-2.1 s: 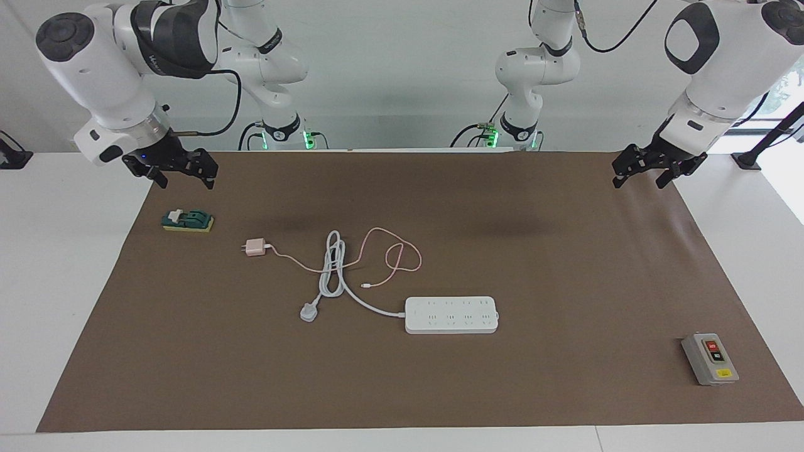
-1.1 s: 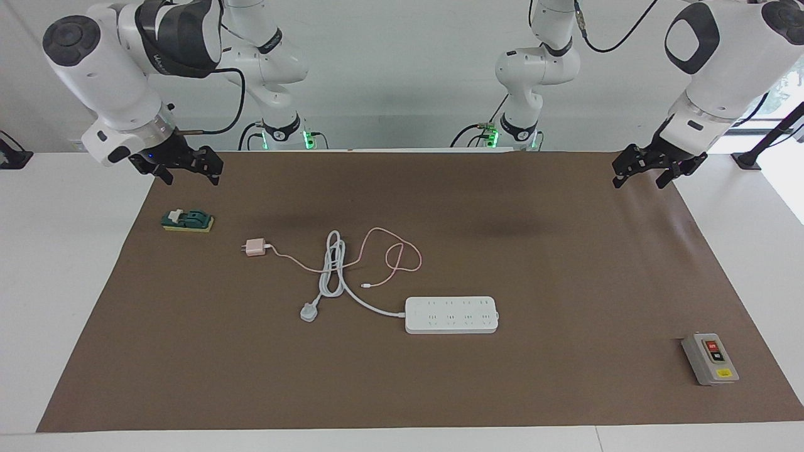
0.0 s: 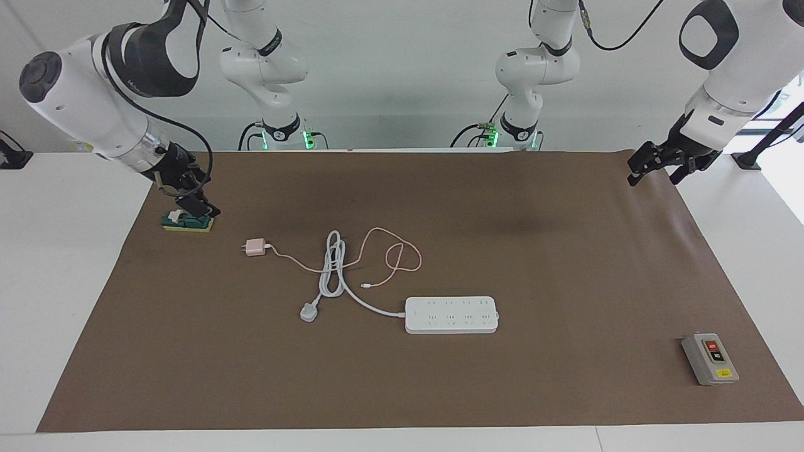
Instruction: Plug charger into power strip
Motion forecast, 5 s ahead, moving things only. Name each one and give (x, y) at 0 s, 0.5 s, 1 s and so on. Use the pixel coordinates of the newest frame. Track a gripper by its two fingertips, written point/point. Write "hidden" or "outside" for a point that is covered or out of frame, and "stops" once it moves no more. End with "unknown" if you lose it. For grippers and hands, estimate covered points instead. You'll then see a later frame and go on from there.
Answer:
pink charger with cable: (255, 247) (255, 247) (255, 247) (255, 247) (255, 247) (255, 247) (255, 246) (256, 242) (265, 240) (297, 240) (344, 236)
robot's left gripper: (633, 182)/(673, 180) (579, 179)/(614, 188) (522, 196)/(534, 214) (478, 211)/(477, 231) (462, 215)/(456, 233) (456, 213)/(451, 234) stops
robot's right gripper: (207, 182)/(216, 212) (227, 203)/(223, 237) (242, 212)/(240, 242) (245, 218)/(243, 245) (250, 225)/(249, 250) (253, 229)/(253, 253) (250, 231)/(251, 256) (254, 239)/(255, 251) (255, 236)/(256, 249) (298, 232)/(299, 248) (341, 230)/(340, 248)

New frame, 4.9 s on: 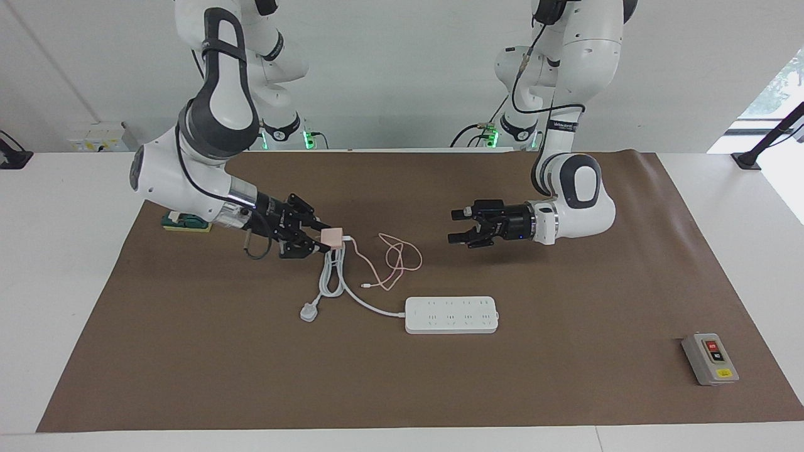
pink charger with cable: (332, 237) (382, 234) (424, 228) (432, 228) (439, 229) (439, 228) (438, 227) (439, 227) (442, 228) (467, 234) (514, 236)
robot's left gripper: (455, 217)/(451, 238) (455, 217)/(451, 239) (448, 216)/(445, 238) (448, 217)/(445, 239) (444, 216)/(441, 238) (449, 219)/(446, 241) (450, 219)/(447, 241) (444, 228)/(443, 235) (444, 228)/(443, 235) (466, 234)/(465, 241) (511, 242)/(512, 247)
robot's right gripper: (328, 231)/(328, 248) (375, 227)/(375, 245) (420, 221)/(420, 238) (427, 221)/(426, 238) (434, 219)/(434, 235) (434, 220)/(434, 236) (434, 220)/(434, 236) (434, 220)/(434, 236) (434, 218)/(433, 237) (427, 212)/(426, 244) (373, 219)/(381, 247)

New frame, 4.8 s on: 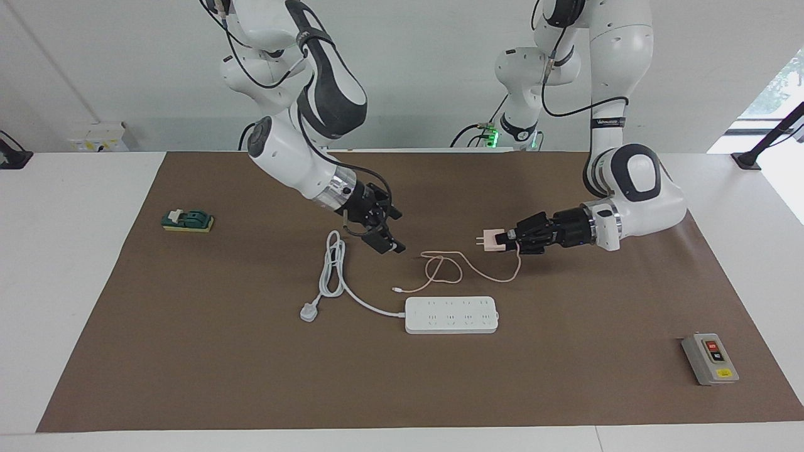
pink charger with cable: (494, 240) (548, 231) (602, 221) (604, 229) (601, 236) (582, 234) (579, 234) (577, 238) (548, 249) (521, 280) (508, 291)
robot's left gripper: (498, 240)/(498, 247) (532, 238)/(535, 243) (607, 222)/(613, 224) (620, 219)/(629, 220) (603, 238)/(612, 237) (579, 237)/(589, 235) (578, 235)/(589, 230) (586, 245)/(590, 236) (557, 251)/(559, 241) (528, 286)/(529, 274) (518, 294)/(516, 282)
robot's right gripper: (400, 218)/(403, 248) (318, 217)/(329, 242) (245, 185)/(272, 200) (199, 179)/(236, 187) (199, 175)/(238, 183) (197, 176)/(235, 184) (183, 177)/(222, 185) (185, 182)/(226, 186) (177, 185)/(218, 188) (173, 185)/(215, 188) (169, 184)/(211, 186)

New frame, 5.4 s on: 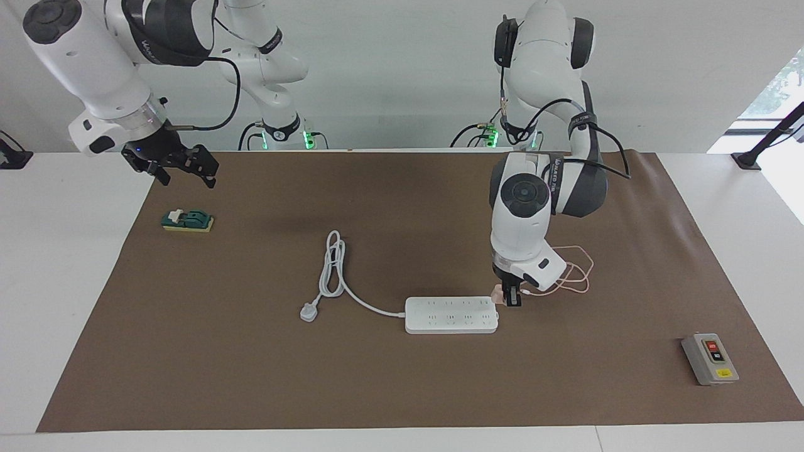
pink charger with cable: (500, 294) (492, 293) (488, 292) stops
robot's left gripper: (509, 299)/(507, 287) (499, 296)/(497, 285) (496, 297)/(495, 286) stops

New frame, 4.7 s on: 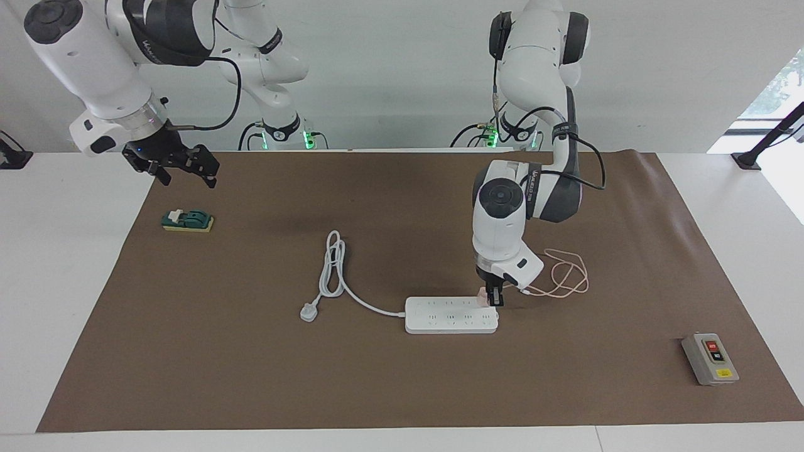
robot's left gripper: (493, 302)/(491, 290) (492, 302)/(490, 291) (492, 302)/(490, 291) (491, 302)/(490, 291) (491, 303)/(489, 292) (489, 306)/(487, 282) (525, 294)/(524, 259) (578, 270)/(591, 240) (623, 237)/(654, 220) (647, 161)/(682, 154) (631, 157)/(671, 154)

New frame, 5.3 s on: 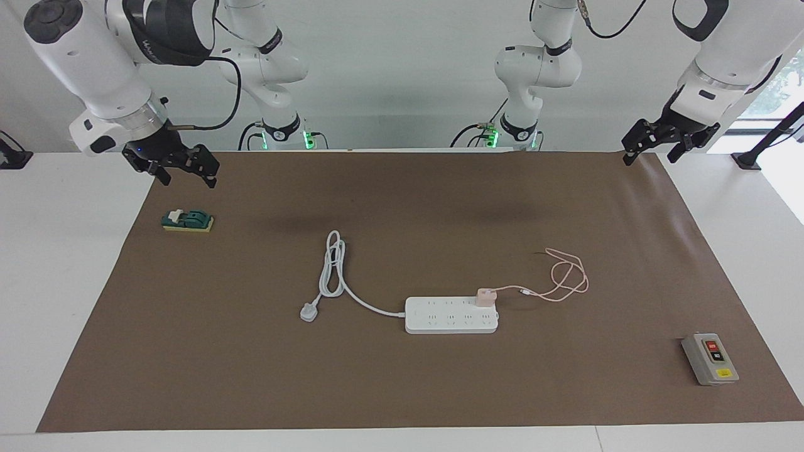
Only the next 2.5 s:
robot's left gripper: (629, 161)/(670, 158) (624, 170)/(665, 167) (621, 170)/(662, 168) (616, 175)/(658, 174) (606, 174)/(646, 174) (604, 170)/(645, 169)

